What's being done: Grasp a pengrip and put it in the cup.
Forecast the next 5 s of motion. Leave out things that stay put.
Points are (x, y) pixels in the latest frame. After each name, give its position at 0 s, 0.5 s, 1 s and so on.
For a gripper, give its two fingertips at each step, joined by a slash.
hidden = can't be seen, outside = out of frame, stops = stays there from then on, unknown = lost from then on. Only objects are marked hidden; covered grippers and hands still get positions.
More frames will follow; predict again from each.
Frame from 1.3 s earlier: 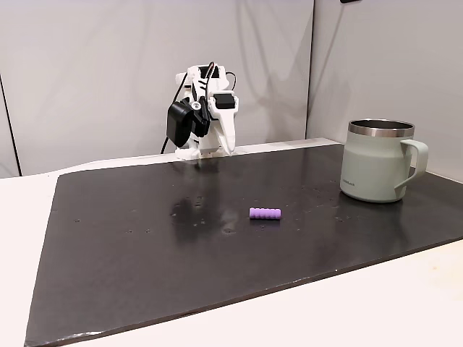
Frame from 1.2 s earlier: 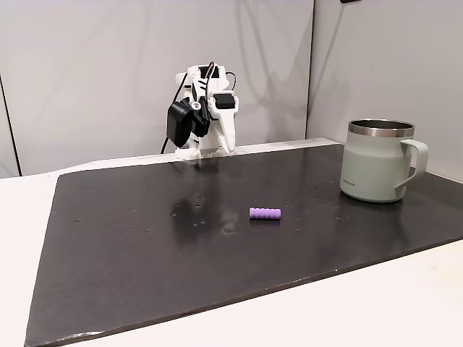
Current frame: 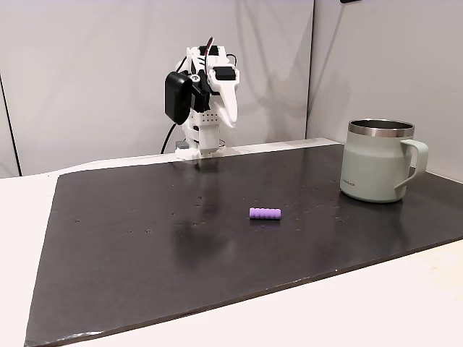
purple pen grip: (265, 213) (265, 213) (265, 213) (265, 213) (265, 213) (265, 213) (265, 214) (264, 207) (281, 134) (324, 70) (364, 74)
white robot gripper: (233, 127)/(234, 122) (239, 116)/(241, 111) (243, 133)/(244, 128) (258, 162)/(263, 160) (259, 186)/(266, 188) (255, 209)/(263, 215) (256, 215)/(260, 218) (256, 208)/(258, 211) (271, 135)/(274, 137) (307, 76)/(320, 69) (351, 79)/(364, 72)

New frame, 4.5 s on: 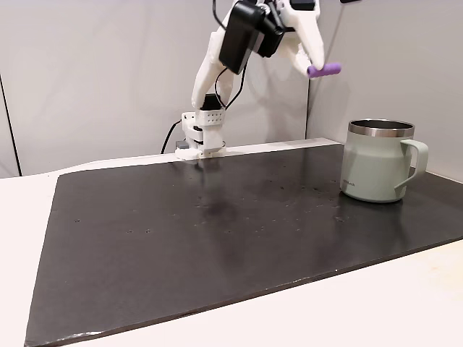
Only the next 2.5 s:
purple pen grip: (324, 70) (364, 74) (385, 89) (382, 109) (384, 110) hidden
white robot gripper: (307, 76)/(320, 69) (351, 79)/(364, 72) (374, 94)/(387, 88) (372, 113)/(385, 107) (376, 114)/(394, 104) (376, 114)/(404, 98)

